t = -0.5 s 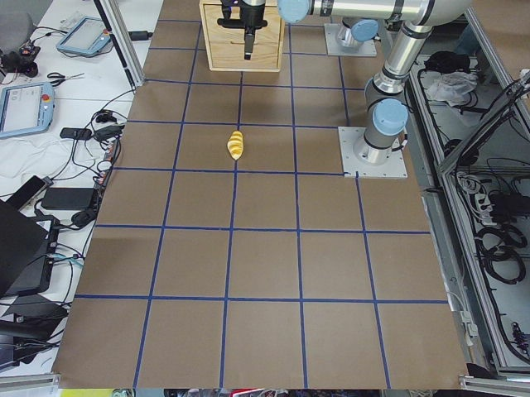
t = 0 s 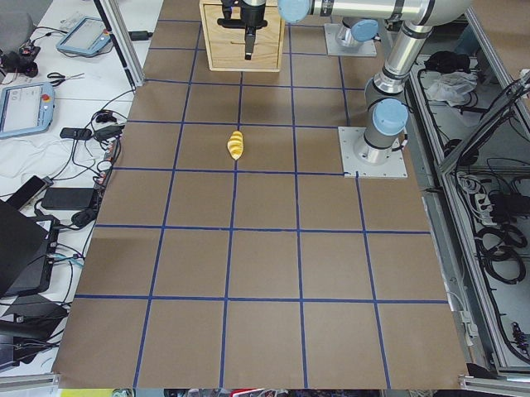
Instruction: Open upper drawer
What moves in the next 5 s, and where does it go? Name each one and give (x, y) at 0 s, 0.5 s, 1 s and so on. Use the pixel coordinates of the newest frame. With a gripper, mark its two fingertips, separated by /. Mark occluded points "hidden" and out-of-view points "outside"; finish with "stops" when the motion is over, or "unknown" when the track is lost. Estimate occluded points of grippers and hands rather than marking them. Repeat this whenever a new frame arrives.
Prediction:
wooden drawer with black handle: (243, 21) (243, 21) (243, 21) (243, 21) (243, 21) (243, 21) (243, 21) (242, 24) (242, 29) (242, 38) (241, 46)
black robot gripper: (248, 59)/(248, 53) (247, 59)/(247, 54) (246, 60)/(246, 54) (245, 54)/(245, 49) (243, 47)/(243, 43) (242, 44)/(242, 40) (240, 41)/(240, 38) (236, 48)/(236, 45) (233, 59)/(233, 55) (232, 69)/(232, 65) (231, 77)/(231, 74)

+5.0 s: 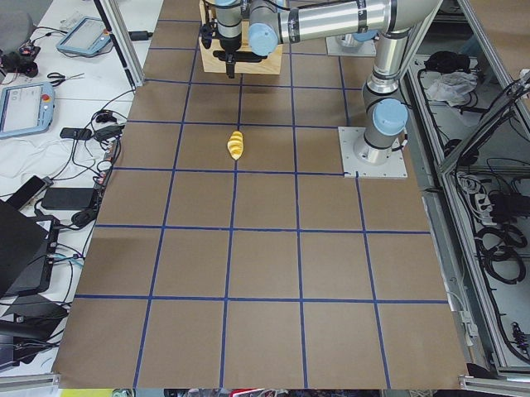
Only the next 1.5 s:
black robot gripper: (231, 78)/(231, 74) (242, 66)/(242, 62) (252, 56)/(252, 51) (256, 53)/(256, 47)

